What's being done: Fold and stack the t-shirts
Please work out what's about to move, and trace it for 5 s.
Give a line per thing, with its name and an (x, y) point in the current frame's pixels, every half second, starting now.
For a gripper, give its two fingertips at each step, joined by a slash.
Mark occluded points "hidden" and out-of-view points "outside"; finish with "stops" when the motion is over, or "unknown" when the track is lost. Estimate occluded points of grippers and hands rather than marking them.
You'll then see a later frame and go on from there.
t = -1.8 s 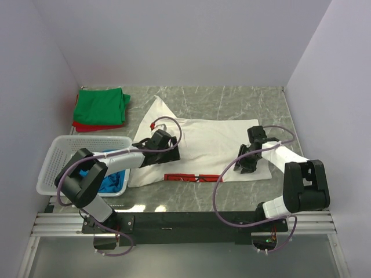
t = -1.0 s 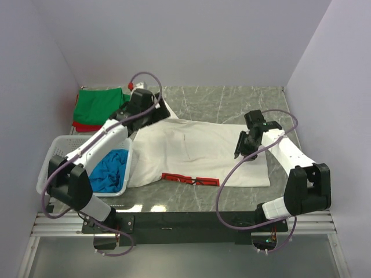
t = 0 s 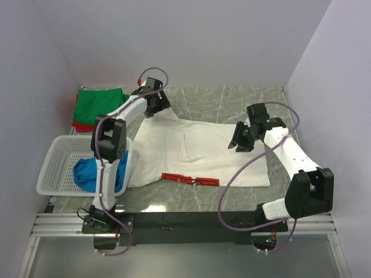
white t-shirt with red print: (195, 152) (195, 152) (195, 152) (195, 152) (195, 152) (195, 152) (196, 152) (196, 152) (196, 152) (196, 158) (196, 162)
robot's left gripper: (154, 115)/(168, 107) (157, 119)/(168, 112) (162, 115)/(165, 114) (167, 121)/(167, 121) (168, 118)/(168, 118) (168, 119)/(168, 119) (167, 121)/(167, 121) (166, 121)/(166, 121) (163, 116)/(163, 116) (163, 133)/(163, 133) (157, 147)/(157, 147)
robot's right gripper: (228, 148)/(235, 151) (226, 147)/(234, 150) (226, 147)/(234, 149) (240, 139)/(247, 143) (253, 124)/(259, 128) (255, 123)/(261, 126) (256, 123)/(262, 126) (258, 126)/(259, 126) (259, 124)/(259, 124) (260, 137)/(260, 137) (264, 146)/(264, 146)

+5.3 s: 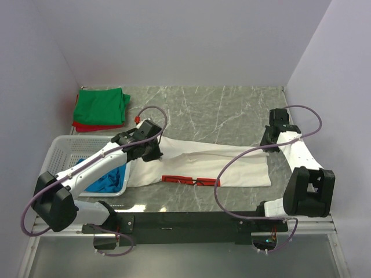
white t-shirt with red print: (197, 163) (197, 164) (197, 164) (197, 164) (197, 164) (198, 166) (198, 166) (199, 166) (209, 161) (213, 160) (214, 159)
robot's left gripper: (159, 156)/(159, 156) (159, 167)/(161, 167) (152, 169)/(171, 165) (179, 141)/(197, 139) (180, 154)/(197, 154) (180, 163)/(197, 164) (179, 163)/(196, 164) (181, 162)/(198, 163) (198, 155)/(214, 155) (204, 138)/(220, 137) (159, 149)/(176, 144)
robot's right gripper: (265, 150)/(265, 150) (266, 156)/(267, 156) (265, 151)/(275, 154) (257, 155)/(265, 158) (253, 157)/(261, 160) (245, 159)/(252, 161) (240, 170)/(248, 172) (241, 168)/(249, 170) (253, 163)/(260, 167) (256, 148)/(263, 152) (206, 157)/(213, 158)

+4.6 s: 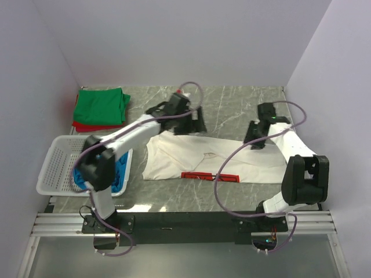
robot's left gripper: (189, 134)/(206, 131) (156, 154)/(173, 148) (151, 153)/(167, 145) (150, 153)/(166, 145) (149, 154)/(165, 145) (151, 155)/(166, 146) (155, 158)/(166, 152) (161, 152)/(171, 146) (158, 156)/(171, 149) (160, 160)/(172, 154) (167, 154)/(176, 151)
robot's right gripper: (243, 146)/(250, 148) (193, 162)/(200, 161) (180, 168)/(186, 165) (180, 173)/(186, 169) (184, 169)/(184, 169) (184, 168)/(184, 168) (187, 167)/(187, 167) (187, 168)/(187, 168) (192, 156)/(192, 156) stops

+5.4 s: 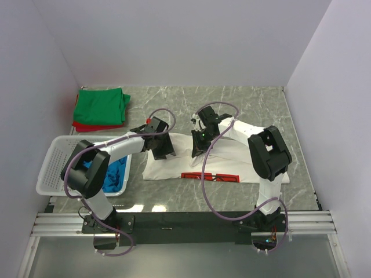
robot's left gripper: (167, 157)/(175, 154) (172, 157)/(172, 157) (166, 161)/(166, 161) (166, 171)/(166, 171) (157, 175)/(169, 169) (173, 155)/(186, 149) (166, 167)/(179, 162) (170, 150)/(183, 145) (173, 124)/(185, 120) (167, 116)/(180, 110) (173, 134)/(186, 129)
robot's right gripper: (193, 157)/(193, 157) (193, 158)/(193, 158) (193, 167)/(193, 167) (194, 170)/(194, 170) (195, 172)/(199, 169) (214, 152)/(219, 151) (219, 156)/(225, 156) (214, 160)/(220, 160) (205, 165)/(211, 165) (206, 159)/(212, 158) (210, 169)/(216, 169)

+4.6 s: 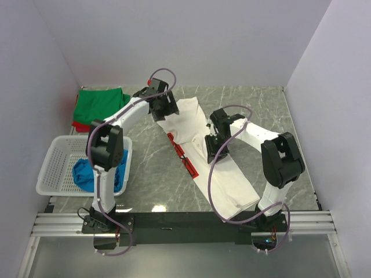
white t-shirt with red print: (207, 158) (207, 158) (205, 155) (199, 149) (193, 143) stops
robot's left gripper: (166, 119)/(179, 113) (175, 134)/(188, 129) (175, 129)/(187, 122) (175, 115)/(185, 108) (179, 106)/(188, 99) (178, 103)/(188, 96) (171, 105)/(186, 101) (166, 179)/(182, 177) (161, 187)/(177, 182) (159, 192)/(175, 188) (160, 196)/(176, 192)
robot's right gripper: (208, 163)/(214, 162) (210, 170)/(216, 170) (207, 172)/(213, 172) (195, 164)/(201, 164) (188, 156)/(194, 156) (186, 146)/(192, 147) (202, 163)/(208, 162) (213, 191)/(220, 191) (211, 189)/(218, 190) (209, 195)/(216, 195) (212, 195)/(214, 195)

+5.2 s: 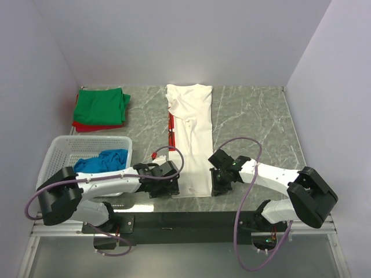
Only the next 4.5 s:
white t-shirt with red print: (191, 141) (191, 141) (191, 141) (191, 141) (191, 144) (191, 151) (191, 156) (190, 152) (188, 147) (188, 145)
robot's left gripper: (162, 195)/(178, 192) (167, 194)/(176, 193) (176, 195)/(178, 195) (182, 195)/(182, 195) (179, 199)/(179, 199) (182, 205)/(182, 205) (185, 214)/(185, 214) (170, 186)/(170, 186) (168, 165)/(168, 165) (169, 147)/(169, 147)
robot's right gripper: (212, 195)/(214, 195) (212, 195)/(214, 195) (212, 195)/(214, 195) (215, 194)/(215, 194) (216, 194)/(216, 194) (217, 197)/(218, 197) (222, 201)/(222, 201) (214, 189)/(214, 189) (208, 165)/(208, 165) (208, 151)/(208, 151)

